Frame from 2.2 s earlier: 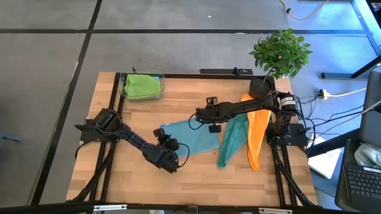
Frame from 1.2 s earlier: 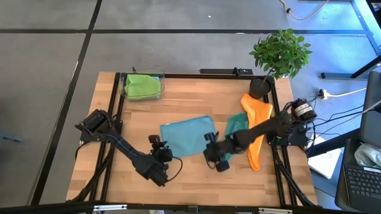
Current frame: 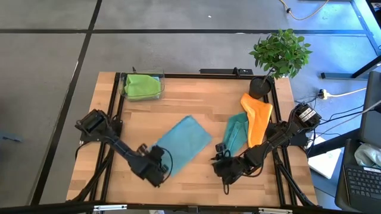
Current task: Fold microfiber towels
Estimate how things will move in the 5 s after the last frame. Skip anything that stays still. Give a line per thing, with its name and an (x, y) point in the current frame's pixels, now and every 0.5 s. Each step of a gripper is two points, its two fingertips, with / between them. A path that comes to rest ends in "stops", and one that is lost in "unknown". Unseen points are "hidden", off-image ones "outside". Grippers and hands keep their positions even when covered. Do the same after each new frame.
light blue microfiber towel: (180, 144) (179, 157) stops
robot's left gripper: (158, 157)/(158, 157) (166, 168)/(166, 168) (166, 172)/(166, 172) (162, 174)/(162, 174) (158, 172)/(159, 175) (156, 176)/(157, 178) (157, 175)/(158, 178) (159, 174)/(160, 177) (160, 180)/(160, 183) (161, 178)/(161, 184) (163, 177)/(163, 184)
robot's right gripper: (212, 164)/(211, 159) (206, 178)/(204, 174) (199, 175)/(198, 171) (194, 178)/(192, 174) (187, 186)/(183, 179) (187, 187)/(182, 181) (185, 187)/(182, 183) (185, 187)/(184, 186) (187, 187)/(187, 187) (185, 180)/(185, 180) (183, 177)/(183, 177)

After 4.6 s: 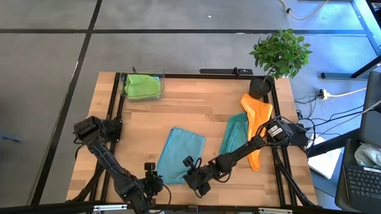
light blue microfiber towel: (179, 157) (181, 156) (182, 154) (182, 154) (182, 154) (183, 154) (186, 156) (187, 149) (188, 143) (188, 140) (187, 138)
robot's left gripper: (162, 177)/(162, 184) (164, 177)/(164, 184) (168, 173)/(169, 180) (173, 173)/(173, 180) (175, 175)/(175, 179) (176, 176)/(176, 176) (187, 178)/(187, 178) (191, 155)/(191, 155) (191, 145)/(191, 145) (191, 141)/(191, 141) (186, 127)/(186, 127)
robot's right gripper: (184, 179)/(184, 179) (184, 177)/(184, 177) (184, 177)/(184, 177) (184, 177)/(184, 177) (185, 176)/(185, 176) (192, 171)/(191, 168) (221, 158)/(220, 154) (228, 158)/(228, 154) (230, 153)/(229, 150) stops

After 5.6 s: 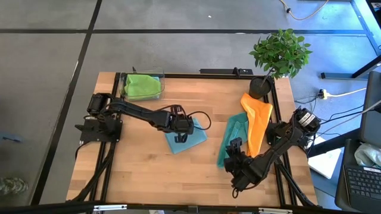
robot's left gripper: (184, 120)/(185, 124) (183, 133)/(184, 137) (178, 136)/(179, 140) (179, 134)/(180, 138) (180, 135)/(181, 139) (180, 138)/(182, 142) (180, 139)/(181, 142) (182, 136)/(183, 139) (193, 144)/(194, 148) (196, 140)/(197, 145) (193, 141)/(194, 146)
robot's right gripper: (227, 150)/(227, 147) (212, 145)/(211, 142) (192, 137)/(191, 133) (193, 132)/(192, 129) (194, 121)/(194, 117) (197, 112)/(197, 109) (194, 124)/(193, 120) (193, 118)/(193, 115) (198, 115)/(198, 112) (218, 120)/(218, 116) (222, 122)/(222, 118)

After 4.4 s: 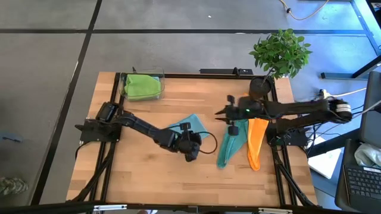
light blue microfiber towel: (187, 133) (187, 133) (187, 133) (182, 128) (170, 122) (156, 101) (149, 84) (148, 76) (148, 77) (148, 79) (148, 80)
robot's left gripper: (196, 137)/(197, 141) (193, 142)/(193, 147) (191, 139)/(192, 145) (187, 138)/(187, 139) (169, 121)/(169, 121) (155, 96)/(155, 96) (144, 75)/(144, 75) (143, 69)/(143, 69) (149, 69)/(149, 69) (154, 73)/(154, 73) (147, 75)/(147, 75)
robot's right gripper: (215, 119)/(214, 115) (222, 122)/(222, 118) (222, 124)/(221, 120) (222, 124)/(222, 120) (222, 124)/(221, 120) (222, 124)/(222, 120) (222, 124)/(222, 120) (222, 124)/(222, 120) (221, 123)/(221, 119) (220, 119)/(220, 115) (209, 126)/(209, 121)

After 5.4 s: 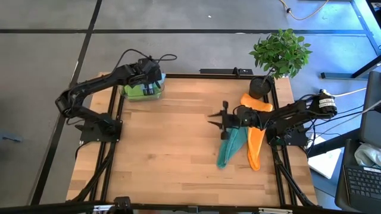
light blue microfiber towel: (149, 82) (152, 86) (152, 91) (148, 93) (150, 98) (154, 101) (158, 105) (159, 105) (161, 106) (165, 105) (167, 103)
robot's left gripper: (152, 76)/(152, 76) (151, 79)/(151, 79) (152, 84)/(152, 84) (148, 87)/(148, 87) (145, 90)/(145, 91) (147, 97)/(148, 102) (154, 101)/(154, 105) (156, 98)/(157, 103) (160, 104)/(161, 108) (163, 101)/(165, 105) (164, 99)/(166, 103)
robot's right gripper: (208, 122)/(208, 117) (182, 106)/(183, 97) (162, 91)/(163, 82) (161, 91)/(161, 88) (161, 92)/(160, 91) (162, 93)/(162, 93) (163, 94)/(163, 94) (164, 95)/(164, 95) stops

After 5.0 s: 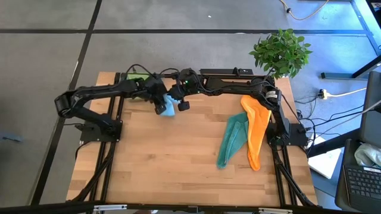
light blue microfiber towel: (167, 103) (167, 102) (149, 98) (146, 90) (143, 81) (143, 80) (139, 73) (140, 72) (141, 81) (142, 88) (143, 89)
robot's left gripper: (164, 99)/(166, 103) (163, 100)/(163, 100) (147, 93)/(147, 93) (140, 84)/(140, 84) (141, 74)/(141, 74) (141, 75)/(141, 75) (136, 68)/(136, 68) (138, 63)/(138, 63) (144, 88)/(144, 88) (142, 89)/(142, 93) (140, 85)/(141, 91)
robot's right gripper: (166, 94)/(166, 94) (169, 92)/(168, 91) (170, 90)/(169, 87) (173, 97)/(173, 93) (175, 101)/(174, 97) (176, 106)/(175, 102) (177, 108)/(175, 104) (177, 109)/(176, 105) (181, 110)/(179, 106) (182, 114)/(180, 110) (182, 114)/(180, 111)

